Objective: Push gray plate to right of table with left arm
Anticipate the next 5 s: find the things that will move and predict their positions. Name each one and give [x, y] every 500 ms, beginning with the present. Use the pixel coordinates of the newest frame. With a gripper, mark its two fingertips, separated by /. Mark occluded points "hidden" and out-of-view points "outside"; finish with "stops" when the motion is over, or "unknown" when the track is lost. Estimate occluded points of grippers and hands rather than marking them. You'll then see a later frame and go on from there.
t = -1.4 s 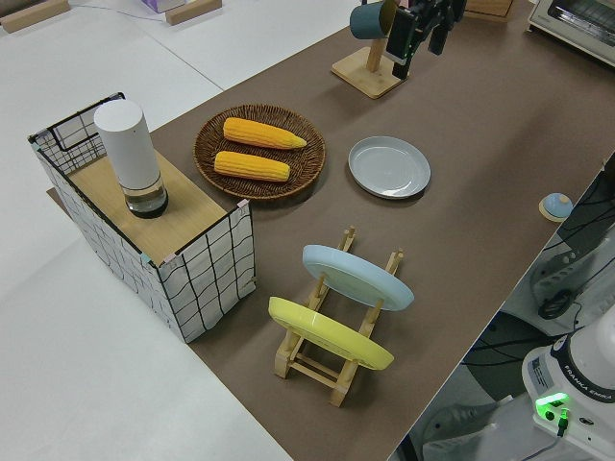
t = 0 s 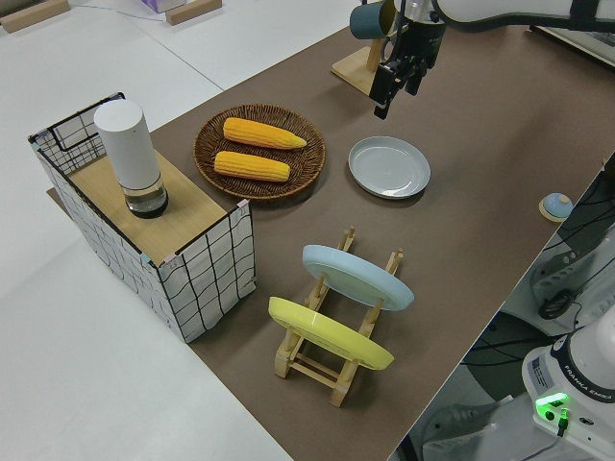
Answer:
black robot gripper: [381, 117]/[411, 93] [376, 137]/[405, 113] [371, 157]/[399, 132] [368, 173]/[395, 148] [367, 186]/[393, 161] [366, 192]/[391, 167] [365, 198]/[390, 173] [364, 202]/[387, 178] [364, 202]/[381, 184] [366, 196]/[372, 191] [372, 190]/[378, 185]

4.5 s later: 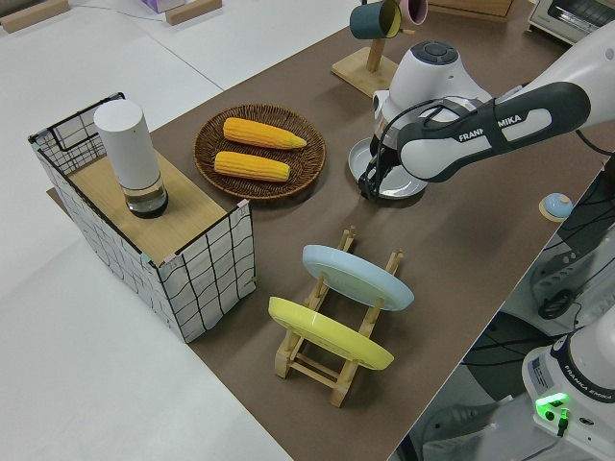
gray plate: [389, 167] [394, 163] [399, 160] [405, 155] [420, 148] [434, 140] [448, 132] [464, 123] [478, 114] [490, 106] [502, 97]
black robot gripper: [366, 197]/[372, 191] [372, 190]/[377, 185] [378, 184]/[383, 179] [386, 177]/[390, 172] [402, 170]/[406, 165] [418, 163]/[422, 158] [435, 155]/[439, 150] [454, 147]/[457, 142] [470, 138]/[473, 134] [483, 130]/[487, 125] [497, 121]/[501, 116]

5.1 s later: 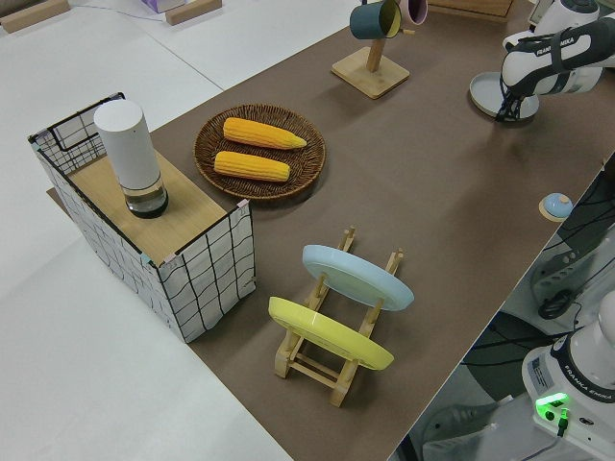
black robot gripper: [499, 120]/[503, 115] [499, 119]/[504, 114] [500, 118]/[504, 112] [499, 121]/[511, 109] [496, 120]/[513, 103] [488, 112]/[507, 91] [476, 109]/[497, 85] [458, 111]/[480, 87] [441, 109]/[466, 85] [428, 101]/[458, 77] [415, 93]/[449, 69]

